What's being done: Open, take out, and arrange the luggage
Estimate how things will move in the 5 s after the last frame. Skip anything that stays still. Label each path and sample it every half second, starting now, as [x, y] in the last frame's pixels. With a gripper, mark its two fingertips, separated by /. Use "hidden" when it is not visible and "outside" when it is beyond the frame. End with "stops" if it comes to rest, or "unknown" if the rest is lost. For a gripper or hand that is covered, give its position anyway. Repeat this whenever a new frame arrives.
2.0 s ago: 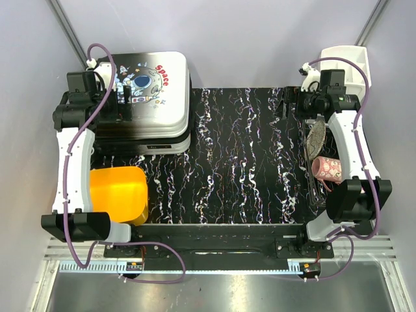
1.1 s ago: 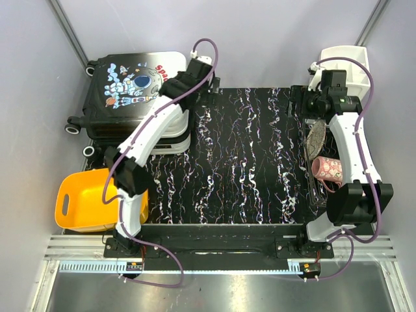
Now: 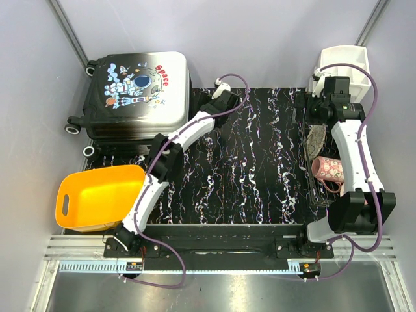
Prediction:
space-print suitcase: [136, 104] [136, 104] [136, 104] [137, 105] [154, 111] [175, 118] [180, 120] [180, 120] [180, 120] [184, 120] [194, 121]
robot's left gripper: [195, 110]/[213, 114] [190, 109]/[207, 112] [191, 111]/[209, 113] [197, 114]/[211, 117] [209, 125]/[221, 129] [234, 143]/[248, 153] [237, 110]/[256, 126] [126, 107]/[148, 105] [112, 145]/[129, 135] [123, 141]/[135, 130] [133, 114]/[145, 106]
robot's right gripper: [292, 118]/[315, 120] [295, 119]/[318, 120] [297, 118]/[320, 120] [300, 118]/[323, 120] [300, 118]/[323, 120] [300, 117]/[323, 119] [295, 112]/[316, 116] [274, 73]/[290, 76] [233, 69]/[246, 71] [225, 82]/[234, 83] [246, 109]/[253, 110]

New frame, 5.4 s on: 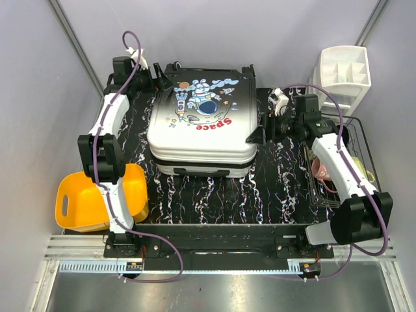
space-print suitcase: [203, 122] [203, 122] [197, 123] [194, 123] stops
robot's left gripper: [159, 86]/[172, 84] [143, 115]/[156, 114] [143, 129]/[156, 127] [140, 119]/[152, 116] [140, 118]/[152, 118] [140, 119]/[152, 119] [140, 119]/[152, 120] [140, 119]/[152, 120] [139, 119]/[151, 123] stops
robot's right gripper: [247, 140]/[257, 138] [260, 138]/[267, 134] [245, 148]/[251, 144] [243, 149]/[248, 144] [252, 160]/[257, 156] [241, 165]/[244, 161] [238, 168]/[240, 164] [237, 166]/[237, 166] [238, 168]/[238, 168] [240, 171]/[243, 163] [237, 167]/[240, 159]

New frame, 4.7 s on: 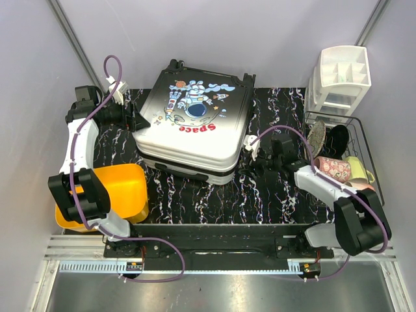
space-print suitcase: [194, 123] [194, 123] [194, 123] [194, 125] [195, 127] [195, 128] [196, 127] [197, 121] [198, 116] stops
robot's left gripper: [138, 120]/[150, 124] [138, 120]/[150, 124] [138, 120]/[150, 125] [137, 121]/[150, 126] [137, 122]/[150, 126] [136, 125]/[150, 127] [138, 127]/[150, 128] [144, 126]/[155, 127] [146, 128]/[157, 130] stops
robot's right gripper: [239, 172]/[243, 162] [238, 164]/[238, 163] [240, 165]/[240, 165] [239, 173]/[239, 173] [234, 187]/[235, 184] [225, 176]/[237, 163] [225, 172]/[237, 164] [238, 150]/[252, 143] [264, 137]/[274, 126] [261, 148]/[263, 135] [256, 149]/[256, 141]

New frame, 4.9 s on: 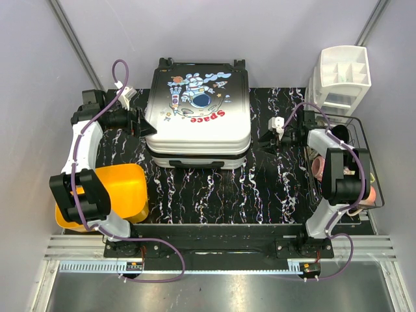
robot's left gripper: [146, 125]/[157, 131] [146, 125]/[157, 131] [146, 125]/[157, 131] [146, 126]/[157, 131] [146, 127]/[158, 131] [147, 127]/[159, 131] [149, 128]/[161, 131] [148, 128]/[163, 132] [146, 128]/[161, 132] [144, 129]/[159, 132] [153, 149]/[167, 151]
robot's right gripper: [257, 149]/[257, 141] [251, 148]/[251, 141] [250, 144]/[250, 144] [251, 150]/[251, 150] [248, 152]/[248, 152] [245, 156]/[245, 156] [222, 176]/[222, 176] [238, 165]/[248, 158] [240, 167]/[250, 161] [236, 162]/[236, 162] [225, 163]/[225, 163]

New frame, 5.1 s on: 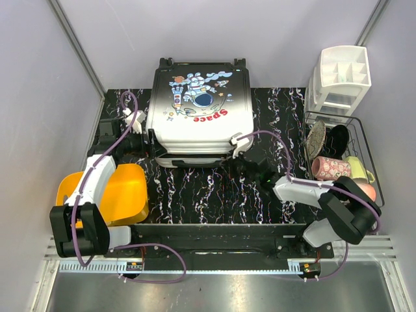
space-print suitcase: [201, 116] [201, 116] [201, 116] [221, 118] [226, 119] [226, 119] [226, 119] [223, 119] [220, 119] [221, 119] [252, 111]
robot's left gripper: [153, 149]/[167, 151] [150, 147]/[164, 148] [150, 125]/[161, 124] [178, 136]/[189, 137] [178, 135]/[189, 136] [153, 122]/[165, 123] [163, 131]/[174, 133] [166, 139]/[176, 144] [173, 153]/[181, 165] [180, 174]/[187, 187] [225, 156]/[232, 170]
robot's right gripper: [221, 163]/[221, 163] [208, 162]/[208, 162] [213, 162]/[213, 162] [236, 167]/[236, 167] [223, 171]/[224, 171] [233, 147]/[249, 134] [275, 78]/[287, 79] [266, 82]/[269, 82] [250, 79]/[253, 78] [235, 69]/[247, 65] [277, 100]/[293, 93]

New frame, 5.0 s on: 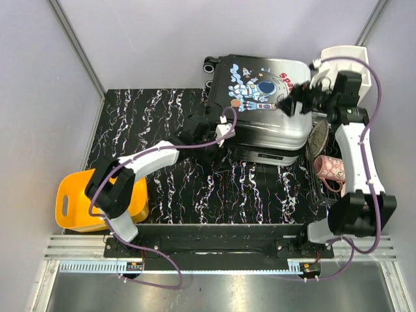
space-print suitcase: [257, 110] [257, 110] [257, 110] [251, 111] [230, 111] [191, 105] stops
robot's left gripper: [226, 154]/[233, 168] [185, 100]/[194, 122] [194, 113]/[196, 134] [203, 117]/[203, 129] [174, 128]/[177, 139] [135, 124]/[139, 136] stops
robot's right gripper: [277, 104]/[292, 97] [293, 108]/[308, 109] [298, 100]/[313, 106] [297, 100]/[311, 109] [268, 98]/[279, 106] [255, 104]/[263, 104] [252, 108]/[256, 101] [241, 112]/[244, 104] [236, 112]/[237, 105] [238, 112]/[238, 112] [242, 127]/[242, 127]

